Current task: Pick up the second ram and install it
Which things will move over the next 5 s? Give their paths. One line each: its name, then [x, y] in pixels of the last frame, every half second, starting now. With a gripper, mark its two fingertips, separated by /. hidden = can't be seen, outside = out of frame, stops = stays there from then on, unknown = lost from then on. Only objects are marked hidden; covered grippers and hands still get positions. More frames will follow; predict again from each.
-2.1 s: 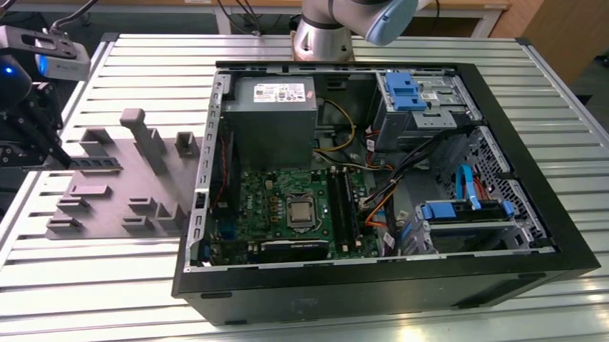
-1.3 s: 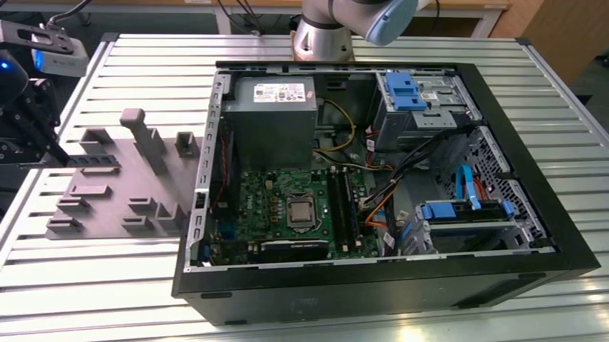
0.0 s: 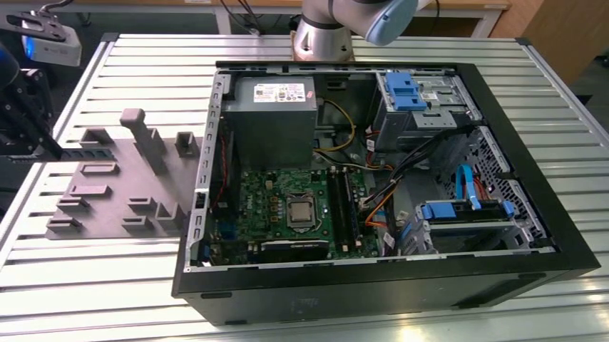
blue RAM stick: [60, 155] [57, 152] [54, 150] [52, 148] [50, 146] [50, 146] [49, 145] [48, 143] [45, 141] [42, 138] [39, 134]
gripper: [54, 157]/[53, 160] [52, 155]/[50, 157] [50, 153]/[48, 155] [47, 151]/[46, 153] [46, 149]/[44, 151] [46, 149]/[44, 151] [45, 148]/[43, 150] [43, 146]/[42, 149] [40, 144]/[39, 146] [37, 141]/[36, 143] [34, 137]/[32, 139]

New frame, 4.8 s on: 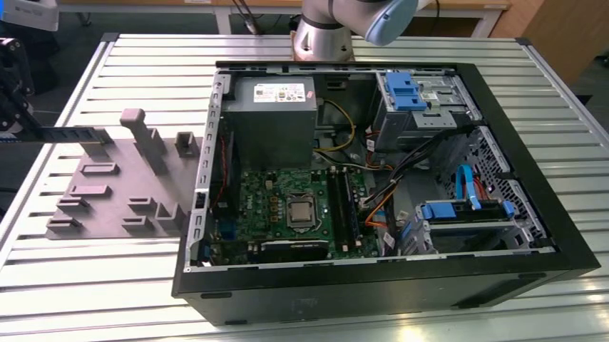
blue RAM stick: [40, 135] [37, 132] [33, 128] [30, 124] [27, 121] [24, 118] [21, 115] stops
gripper: [35, 139]/[34, 141] [32, 135]/[30, 137] [28, 131]/[27, 134] [25, 128]/[23, 130] [21, 124]/[20, 127] [19, 122]/[17, 124] [16, 119]/[14, 121] stops

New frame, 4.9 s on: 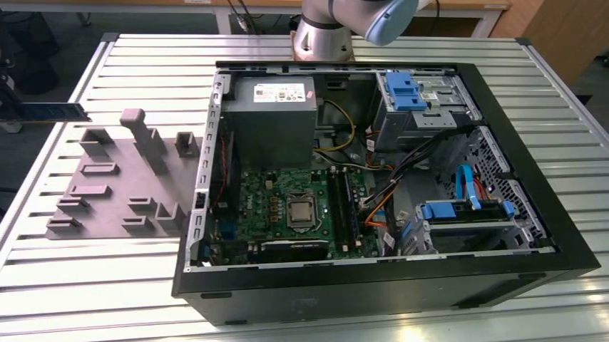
blue RAM stick: [21, 112] [23, 112] [25, 112] [26, 112] [28, 112] [29, 112] [30, 112] stops
gripper: [16, 115]/[15, 118] [19, 115]/[17, 118] [21, 115]/[19, 118] [22, 115]/[21, 118] [23, 115]/[22, 118] [25, 115]/[23, 118] [26, 115]/[24, 118] stops

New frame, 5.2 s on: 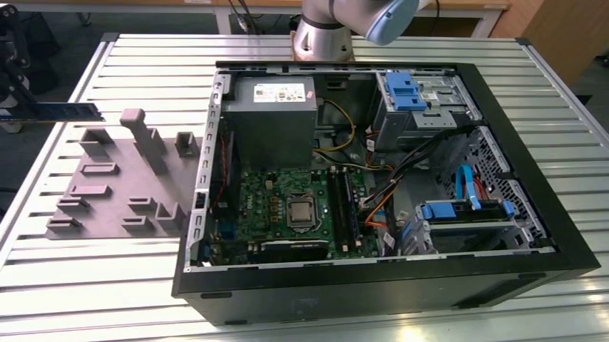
blue RAM stick: [35, 112] [36, 112] [37, 112] [38, 112] [39, 112] [40, 112] [42, 112] [44, 112] stops
gripper: [31, 115]/[29, 118] [32, 115]/[30, 118] [33, 115]/[31, 118] [34, 115]/[33, 118] [35, 115]/[34, 117] [37, 115]/[35, 117] [38, 115]/[37, 117] [40, 115]/[38, 117] stops

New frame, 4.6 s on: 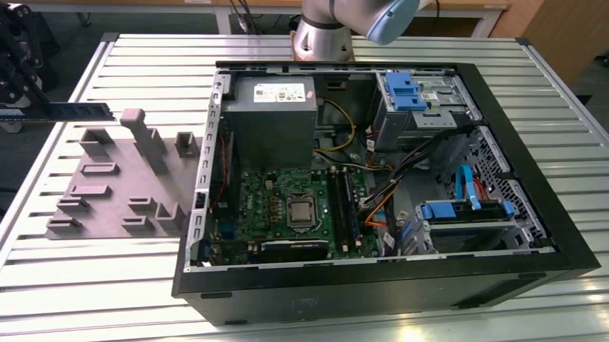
blue RAM stick: [47, 112] [48, 112] [50, 112] [52, 112] [53, 112] [55, 112] [57, 112] [59, 112] [61, 112] stops
gripper: [43, 115]/[41, 117] [44, 115]/[43, 117] [46, 115]/[45, 117] [48, 115]/[47, 117] [50, 115]/[48, 117] [51, 115]/[50, 117] [53, 115]/[52, 117] [55, 115]/[53, 117] [57, 115]/[55, 117] stops

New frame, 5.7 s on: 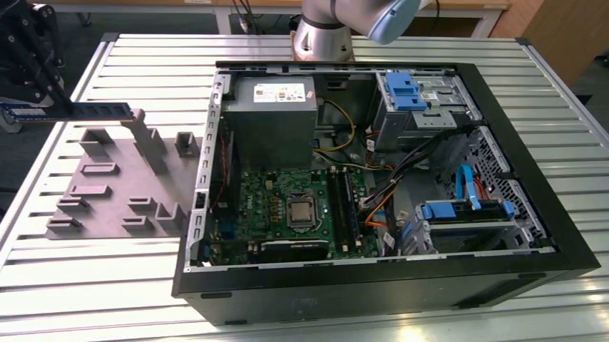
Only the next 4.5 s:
blue RAM stick: [68, 112] [69, 112] [71, 112] [74, 112] [76, 112] [79, 112] [81, 112] [85, 112] [88, 111] [91, 111]
gripper: [64, 114]/[63, 117] [66, 114]/[65, 117] [68, 114]/[67, 117] [70, 114]/[69, 117] [72, 114]/[71, 117] [74, 114]/[73, 117] [77, 114]/[76, 117] [80, 114]/[79, 117] [84, 114]/[82, 117] [87, 114]/[86, 117]

